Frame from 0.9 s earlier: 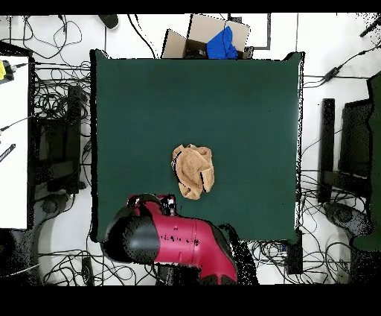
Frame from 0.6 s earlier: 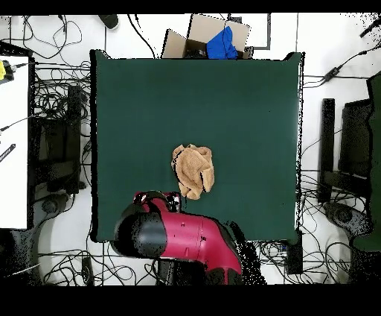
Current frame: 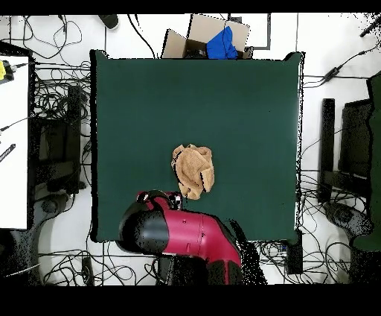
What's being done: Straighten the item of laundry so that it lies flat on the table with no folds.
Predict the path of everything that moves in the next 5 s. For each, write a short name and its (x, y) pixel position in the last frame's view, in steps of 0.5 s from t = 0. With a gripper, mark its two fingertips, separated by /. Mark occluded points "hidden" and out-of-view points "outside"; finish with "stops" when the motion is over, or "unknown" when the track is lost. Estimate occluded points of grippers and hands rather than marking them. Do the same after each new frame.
gripper: (160, 192)/(173, 191) (166, 191)/(179, 190) (176, 188)/(189, 187) (186, 183)/(199, 183) (196, 178)/(209, 178) (200, 174)/(212, 174) (199, 171)/(210, 171) (198, 172)/(209, 172) (204, 172)/(204, 172) (205, 171)/(205, 171) (214, 169)/(214, 169)

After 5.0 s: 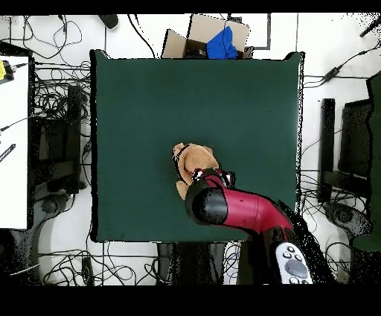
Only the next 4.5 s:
tan towel: (196, 170) (208, 173) (221, 176) (234, 179) (240, 180) (245, 181) (253, 184) (262, 185) (266, 185) (267, 190)
gripper: (214, 169)/(214, 169) (224, 172)/(224, 172) (234, 174)/(234, 174) (248, 173)/(248, 173) (259, 171)/(259, 171) (263, 173)/(263, 173) (275, 182)/(275, 182) (287, 188)/(287, 188) (290, 194)/(290, 194) (291, 199)/(291, 199)

